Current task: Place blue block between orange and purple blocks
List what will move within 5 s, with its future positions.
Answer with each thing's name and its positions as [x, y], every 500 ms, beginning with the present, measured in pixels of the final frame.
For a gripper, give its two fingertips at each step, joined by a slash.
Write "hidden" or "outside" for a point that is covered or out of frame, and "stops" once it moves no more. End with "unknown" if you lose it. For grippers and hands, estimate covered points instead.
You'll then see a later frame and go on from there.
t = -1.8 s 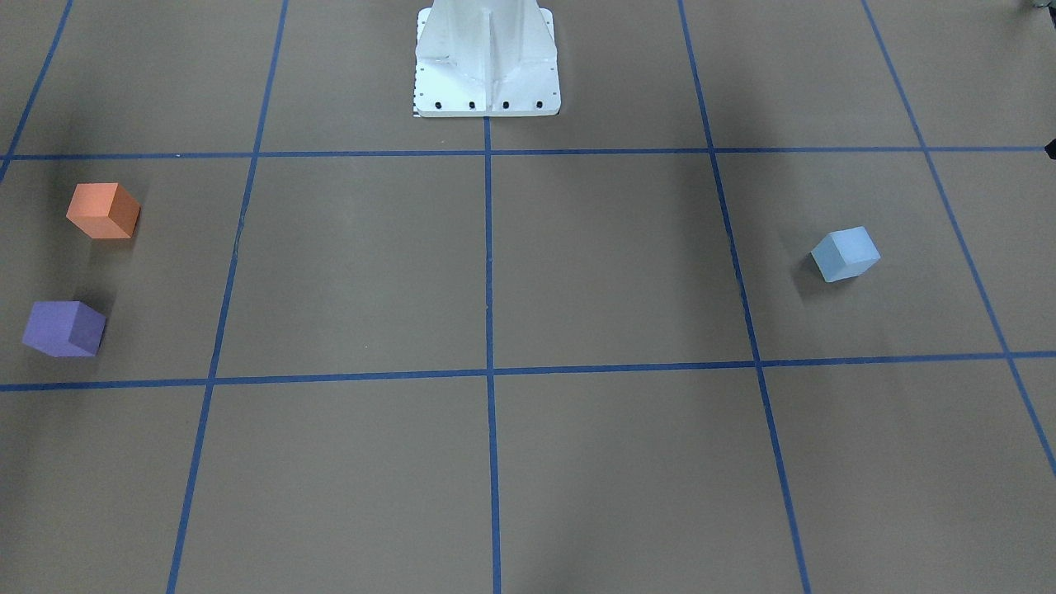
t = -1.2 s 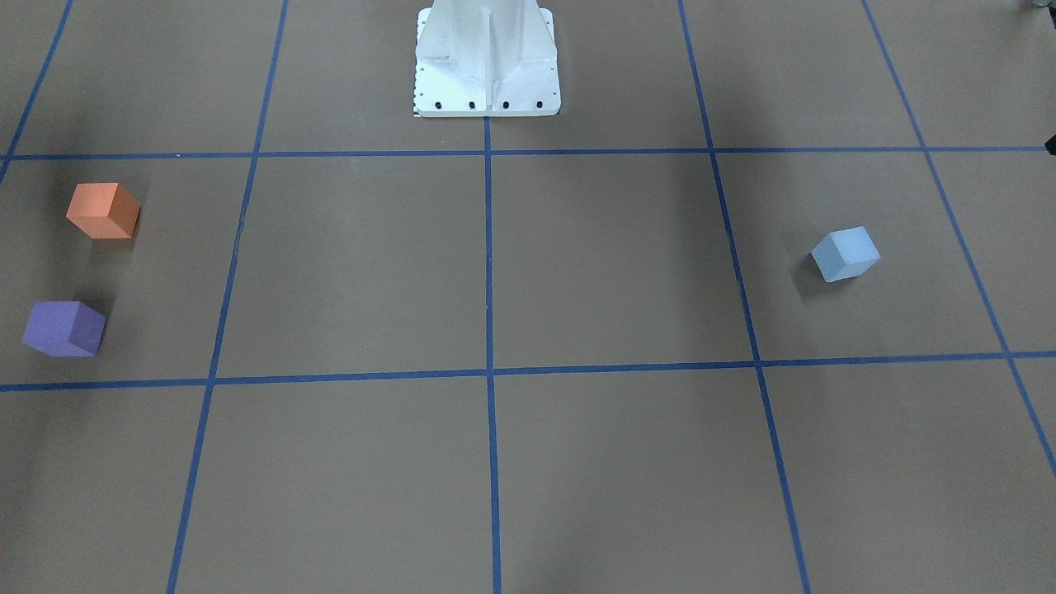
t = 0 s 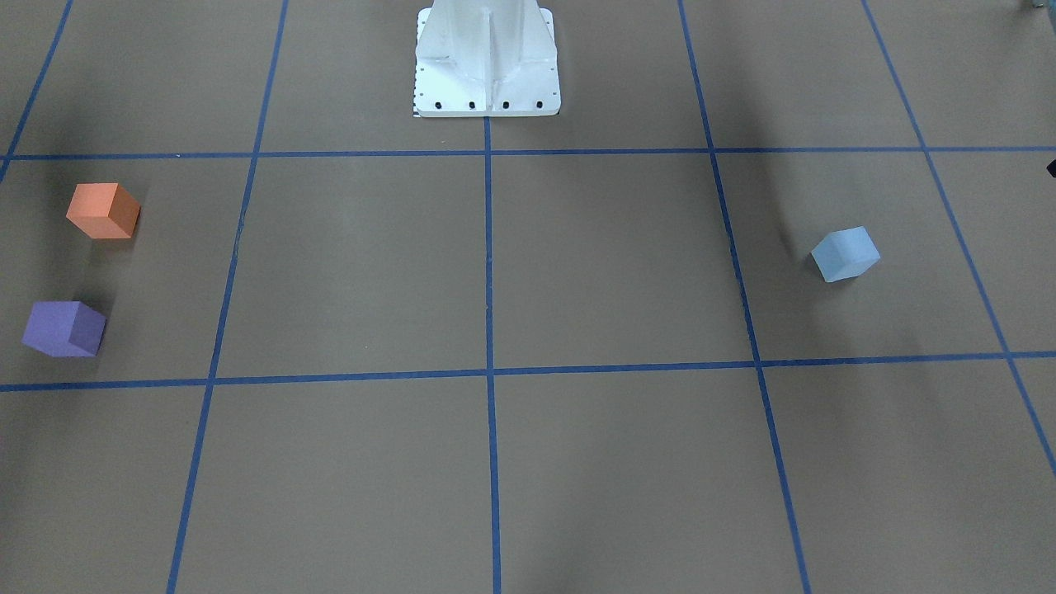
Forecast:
light blue block: [845, 254] [845, 254] [845, 254] [845, 254] [845, 254] [845, 254] [721, 257] [578, 261] [449, 262] [389, 249] [383, 246]
robot's left gripper: outside/[1051, 174] outside/[1021, 197] [982, 222]/[932, 224] [908, 237]/[858, 241] [876, 243]/[827, 249] [868, 251]/[818, 258] [821, 267]/[788, 270] [634, 267]/[599, 269] [459, 266]/[420, 265] [406, 250]/[369, 249] [396, 246]/[358, 244]

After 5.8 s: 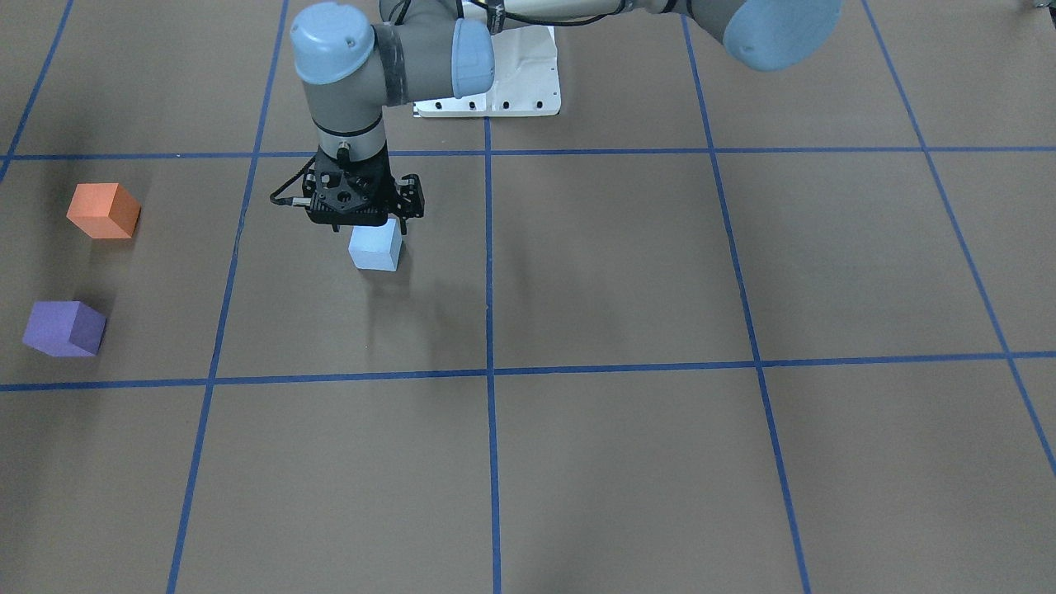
light blue block: [375, 243] [375, 243] [375, 243] [375, 243] [375, 243] [375, 243] [375, 243] [376, 245] [378, 247] [322, 243] [207, 237]
robot's left gripper: [405, 232]/[344, 229] [529, 234]/[464, 233] [689, 260]/[626, 257] [726, 273]/[664, 269] [726, 283]/[665, 279] stops
robot's right gripper: outside [104, 244]/[38, 249] [306, 244]/[247, 240] [378, 234]/[325, 231] [390, 239]/[338, 235] [390, 237]/[341, 234] [395, 234]/[347, 234] [401, 237]/[355, 242] [398, 246]/[354, 251] [376, 248]/[338, 252] [227, 240]/[186, 241]

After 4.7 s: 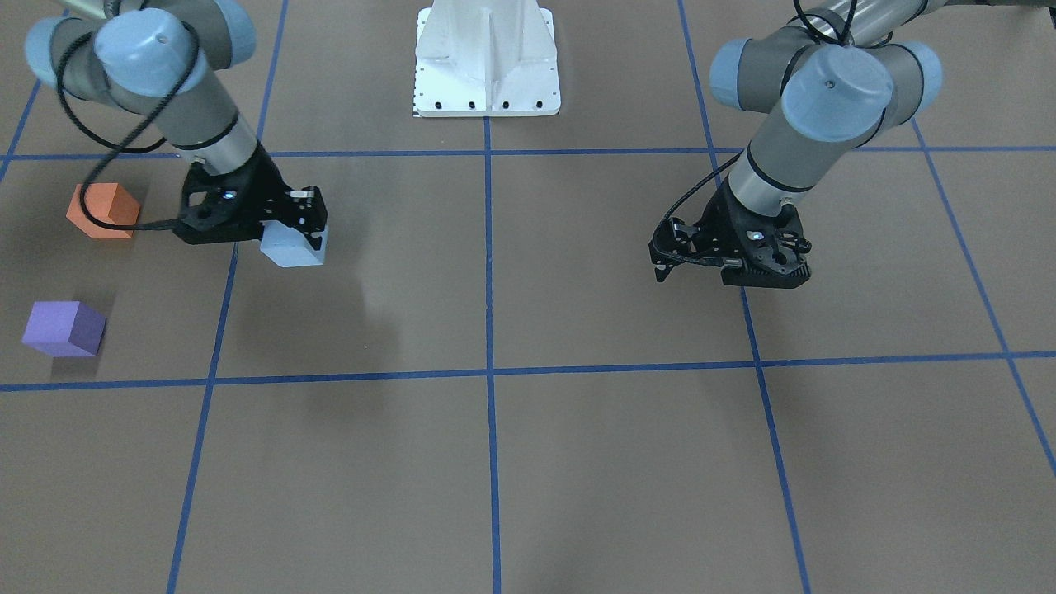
light blue block: [294, 241] [136, 233] [83, 237] [76, 247] [77, 258] [78, 265] [78, 268] [78, 271] [81, 270] stops
robot's right gripper: [319, 244]/[280, 247] [157, 237]/[115, 237] [99, 238]/[58, 238] [93, 250]/[53, 249] [97, 266]/[57, 265] [97, 270]/[58, 269] [100, 272]/[61, 272] [97, 274]/[58, 275] [103, 274]/[64, 275] [107, 272]/[63, 274] [110, 260]/[50, 264]

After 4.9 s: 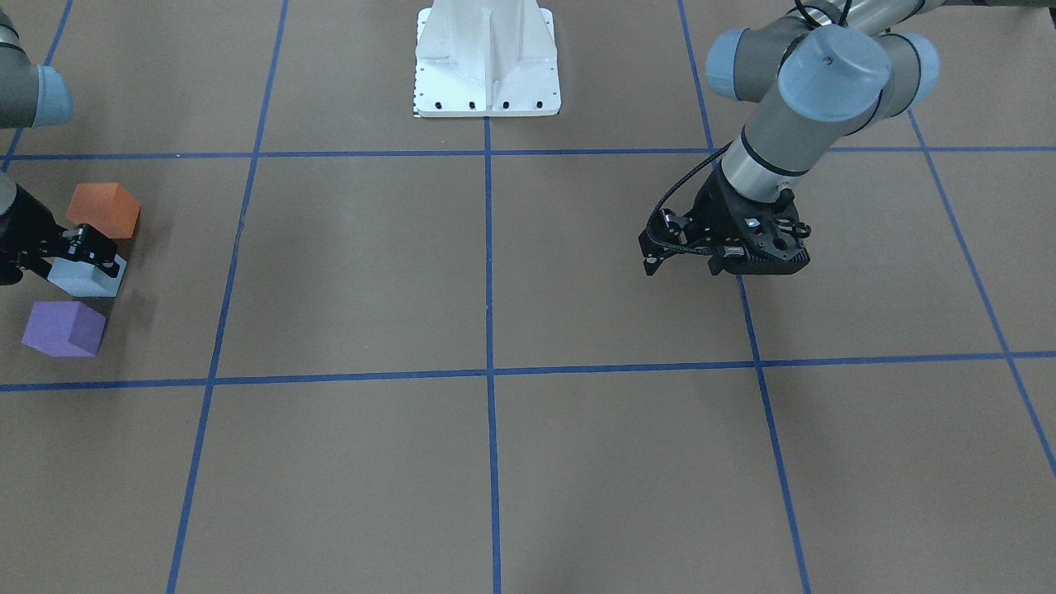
robot's left gripper: [709, 271]/[650, 271] [710, 269]/[651, 269] [791, 247]/[730, 242] [995, 253]/[925, 240] outside outside outside outside outside stops
robot's right gripper: [112, 267]/[53, 270] [77, 229]/[16, 234] outside outside outside outside outside outside outside outside outside

